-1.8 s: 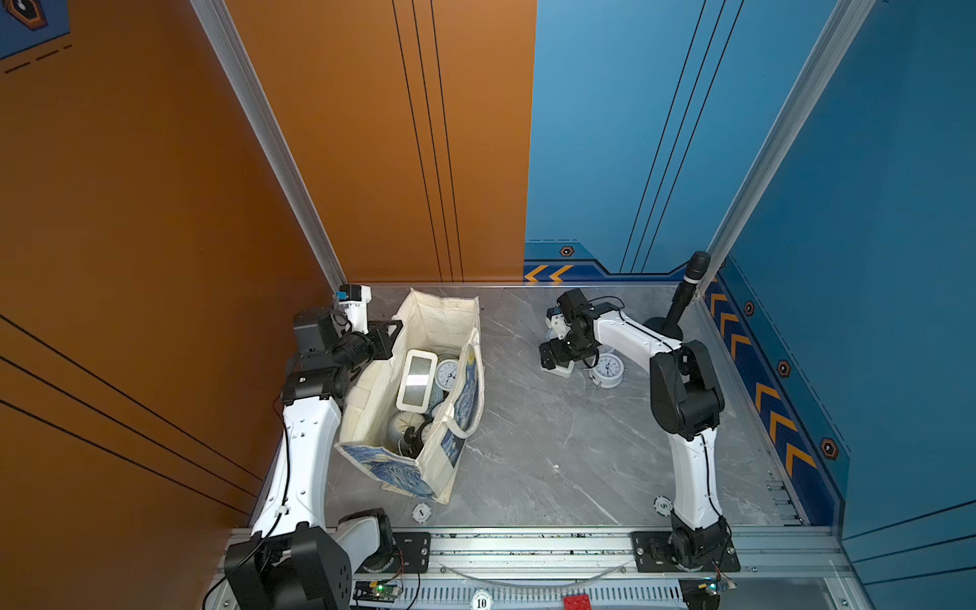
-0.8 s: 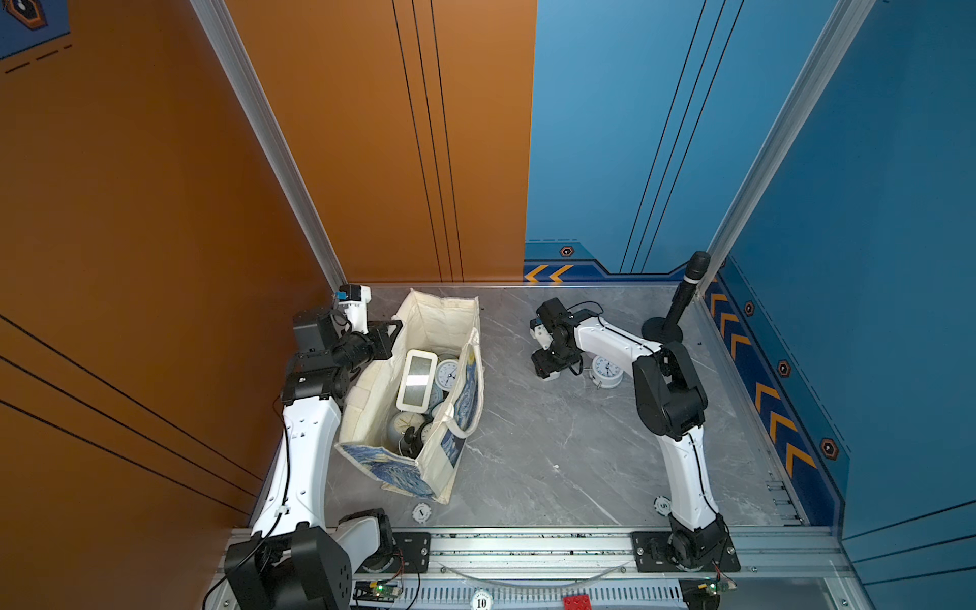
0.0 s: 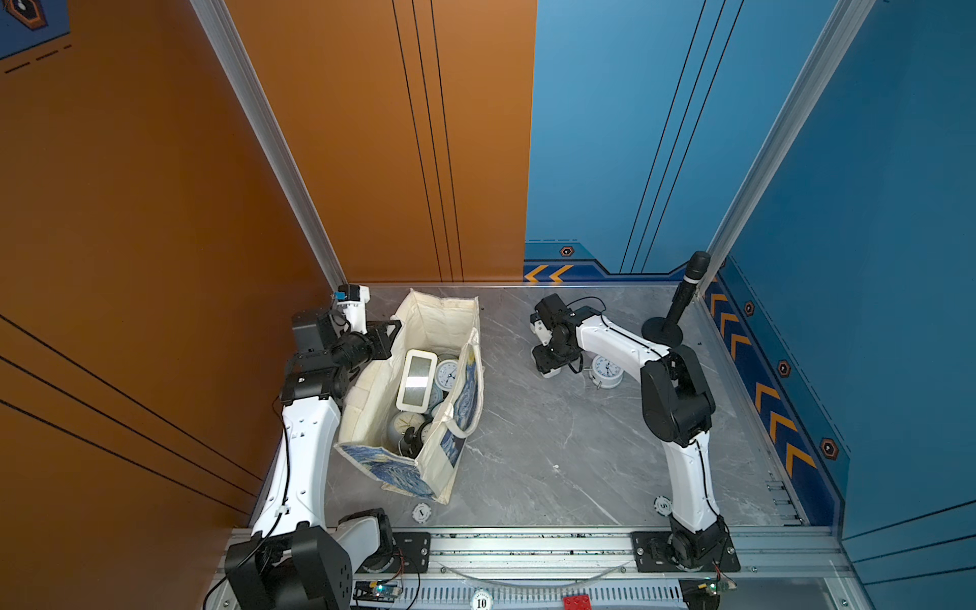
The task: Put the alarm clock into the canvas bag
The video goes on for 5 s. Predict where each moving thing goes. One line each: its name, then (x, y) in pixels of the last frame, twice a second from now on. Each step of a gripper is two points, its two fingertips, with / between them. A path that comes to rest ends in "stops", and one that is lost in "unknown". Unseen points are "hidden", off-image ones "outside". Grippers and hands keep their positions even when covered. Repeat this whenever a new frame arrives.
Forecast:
small white square clock: (551, 366) (530, 324) (493, 306) (457, 306) (436, 321) (433, 328) (436, 333) hidden hidden (468, 355) (468, 355)
robot's right gripper: (539, 367)/(556, 360) (530, 336)/(549, 327) (488, 320)/(508, 305) (449, 328)/(468, 311) (435, 340)/(452, 323) (432, 347)/(448, 331) (438, 350)/(454, 336) (435, 352)/(457, 332) (450, 340)/(477, 316) (518, 305)/(556, 287) (581, 335)/(621, 334)

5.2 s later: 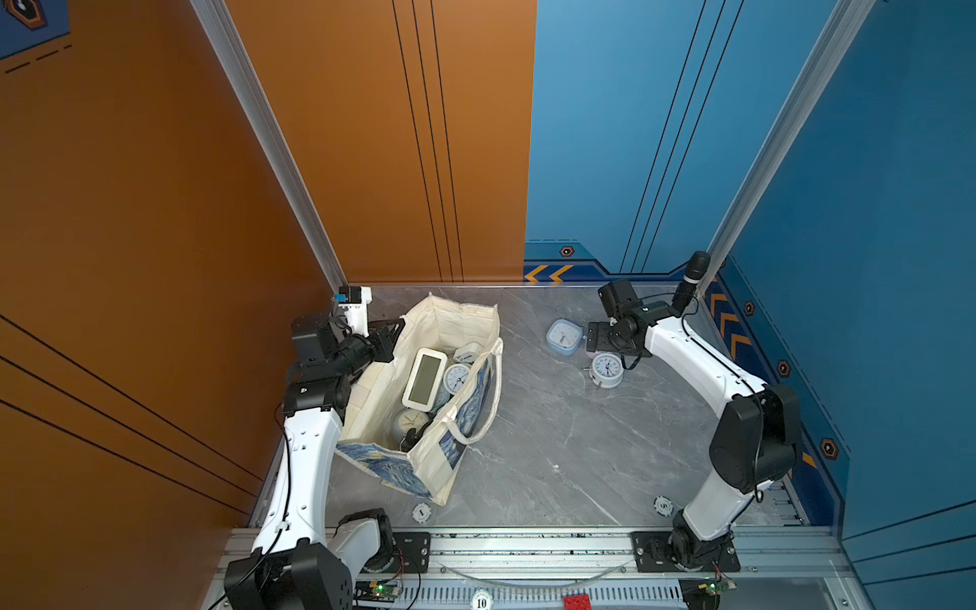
white round alarm clock: (607, 369) (607, 369) (607, 369) (607, 369) (607, 358) (599, 334) (554, 316) (491, 323) (430, 357) (406, 392) (409, 412)
robot's right gripper: (594, 342)/(634, 346) (593, 352)/(627, 367) (593, 359)/(625, 375) (596, 360)/(623, 374) (599, 349)/(627, 364) (586, 324)/(618, 332) (542, 316)/(576, 312) (479, 332)/(513, 315) (409, 369)/(439, 345) (398, 406)/(425, 384) (404, 420)/(431, 400)

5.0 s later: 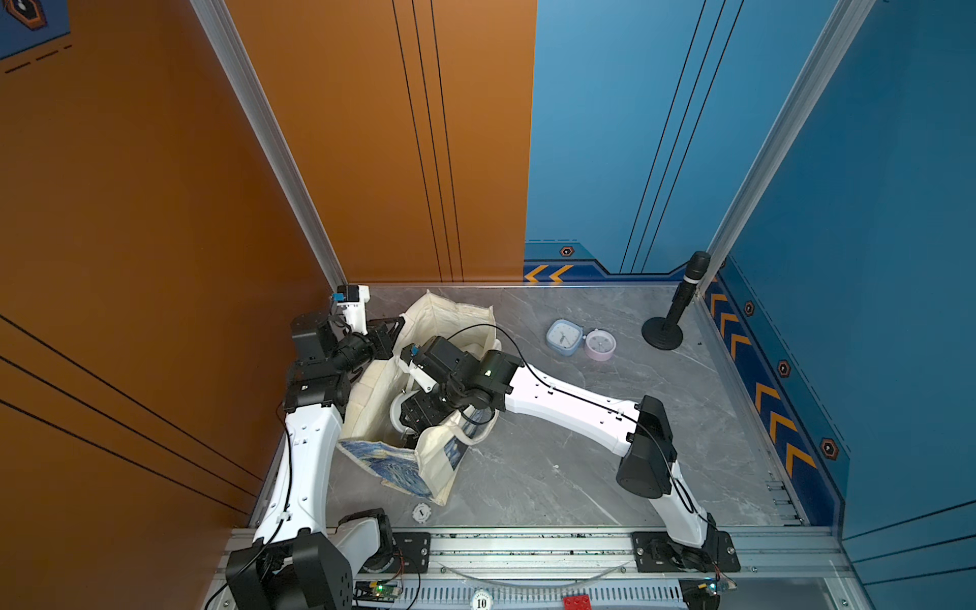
light blue square alarm clock: (564, 337) (564, 337) (564, 337) hidden (564, 337) (564, 337) (564, 338) (564, 340) (564, 351) (561, 364) (558, 372)
robot's right gripper: (404, 421)/(431, 400) (401, 418)/(431, 399) (403, 413)/(436, 393) (426, 361)/(461, 343) (487, 313)/(528, 302) (539, 302)/(579, 296) (544, 319)/(575, 314) (543, 321)/(568, 319) (548, 336)/(570, 334) (552, 357)/(577, 356) (553, 366)/(581, 372)

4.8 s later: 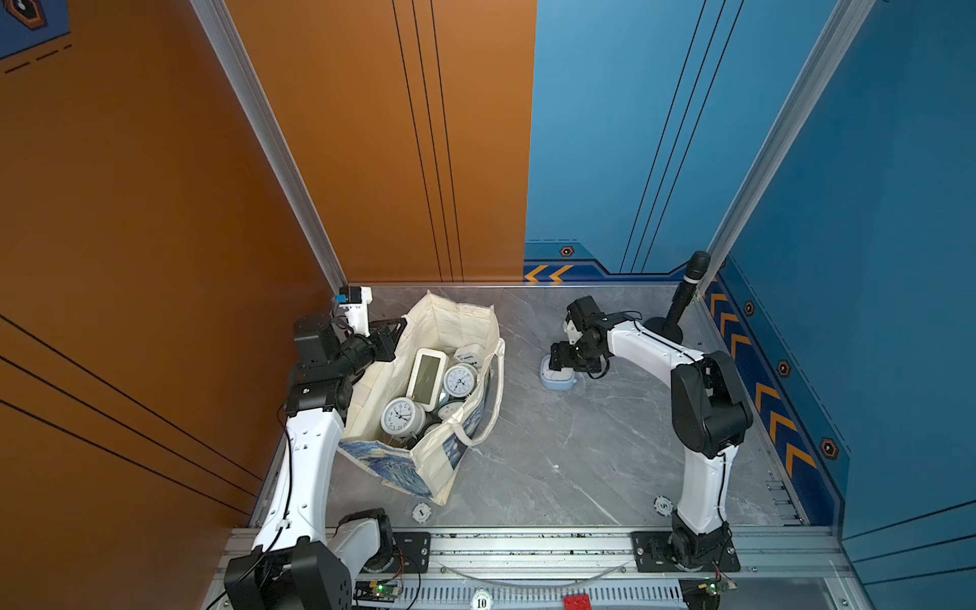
light blue square alarm clock: (558, 372) (558, 372) (558, 372) (557, 371) (555, 370) (554, 368) (557, 356) (558, 330) (540, 308) (500, 308) (463, 336)
robot's right gripper: (551, 367)/(577, 369) (560, 362)/(582, 375) (564, 361)/(578, 377) (561, 362)/(571, 377) (560, 367)/(566, 377) (561, 364)/(566, 372) (566, 356)/(571, 364) (566, 326)/(574, 330) (549, 303)/(559, 303) (506, 303)/(516, 300) (462, 337)/(475, 326)

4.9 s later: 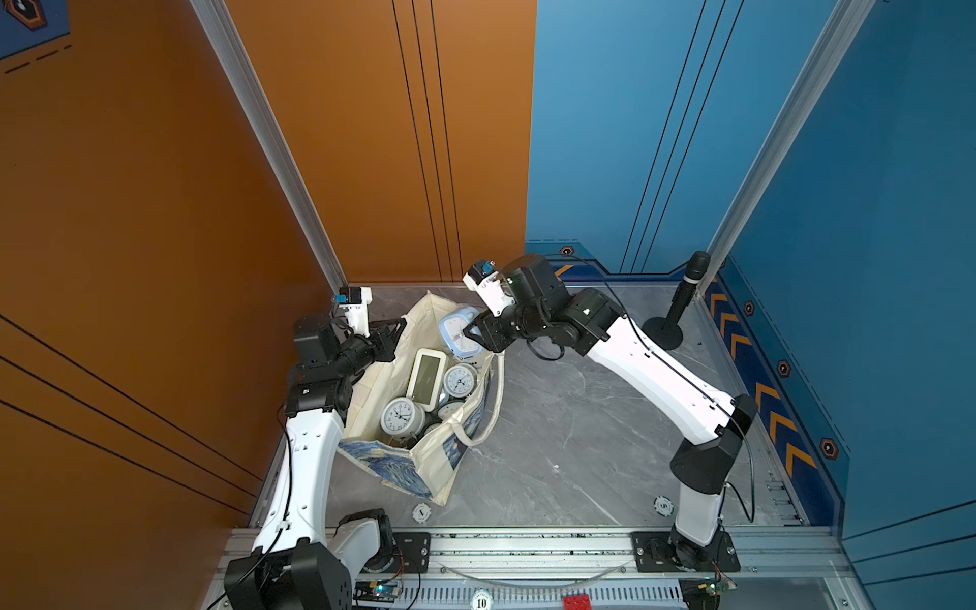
light blue square alarm clock: (464, 332) (463, 353) (461, 373) (461, 390) stops
robot's right gripper: (466, 332)/(479, 322) (453, 357)/(464, 344) (448, 362)/(460, 354) (447, 361)/(468, 351) (461, 327)/(485, 317) (513, 295)/(544, 288) (561, 319)/(595, 314) (584, 340)/(617, 336) (589, 350)/(622, 349) (587, 342)/(617, 341) (588, 342)/(615, 342)

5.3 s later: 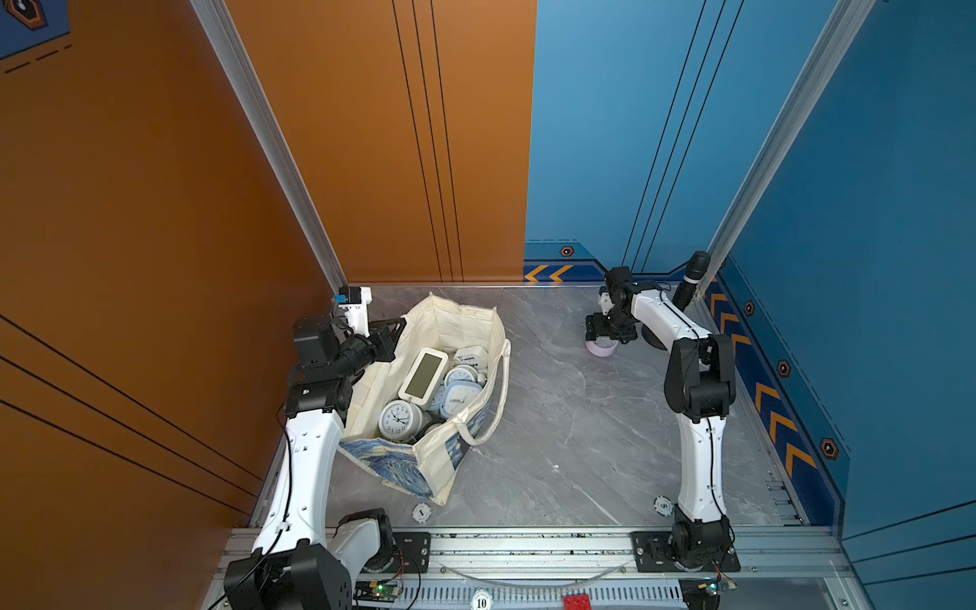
cream canvas bag with blue print: (425, 400) (425, 400) (425, 400) (425, 400) (425, 400) (425, 400) (425, 400) (425, 400) (425, 400) (461, 390) (506, 379)
small white square clock: (471, 360) (471, 360) (471, 360) (471, 360) hidden hidden hidden hidden (471, 360) (491, 351) (516, 339)
white round alarm clock: (400, 421) (400, 421) (400, 421) (400, 421) (400, 421) (400, 421) (400, 421) (400, 421) (400, 421) (437, 415) (483, 408)
light blue square alarm clock: (461, 398) (461, 398) (461, 398) (461, 398) (461, 398) hidden hidden (465, 395) (464, 395) (493, 386) (529, 374)
pink round alarm clock: (601, 342) (586, 307) (542, 302) (477, 327) (429, 377) (430, 410) (433, 413) (433, 413) (433, 413) (471, 404) (519, 393)
white rectangular digital clock: (424, 377) (424, 377) (424, 377) (424, 377) (424, 377) (424, 377) (424, 377) (424, 377) (424, 377) (450, 372) (483, 365)
blue-grey round alarm clock: (459, 381) (459, 381) (459, 381) (459, 381) hidden hidden hidden (459, 381) (459, 381) (483, 372) (514, 361)
robot's left gripper: (405, 322)/(406, 322) (405, 322)/(406, 322) (405, 322)/(406, 322) (405, 322)/(406, 322) (406, 322)/(407, 322) (406, 322)/(407, 322) (406, 322)/(407, 322) (406, 322)/(407, 322) (408, 322)/(409, 322) (429, 325)/(430, 325) (477, 318)/(478, 319)
robot's right gripper: (589, 337)/(616, 337) (576, 300)/(606, 297) (530, 300)/(561, 292) (466, 337)/(496, 319) (419, 387)/(447, 366) (415, 419)/(443, 398) (413, 416)/(447, 387) (440, 371)/(480, 348) (477, 374)/(500, 373) (506, 368)/(507, 368) (576, 339)/(577, 340)

